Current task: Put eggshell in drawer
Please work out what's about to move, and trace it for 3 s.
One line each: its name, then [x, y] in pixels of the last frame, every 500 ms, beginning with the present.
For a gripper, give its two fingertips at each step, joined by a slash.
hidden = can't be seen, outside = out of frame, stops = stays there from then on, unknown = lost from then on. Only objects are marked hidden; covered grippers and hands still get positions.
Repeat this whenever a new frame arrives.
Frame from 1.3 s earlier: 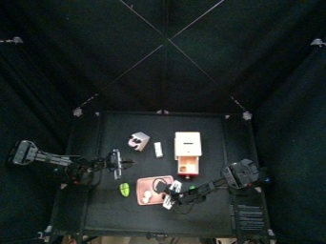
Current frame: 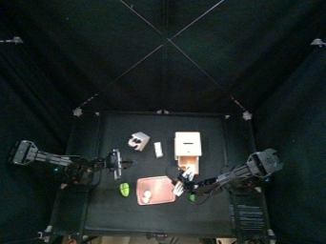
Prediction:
right gripper: [170, 177]/[173, 173] [183, 164]/[187, 161] [185, 164]/[189, 160] [185, 164]/[189, 160] [185, 164]/[190, 160] stops

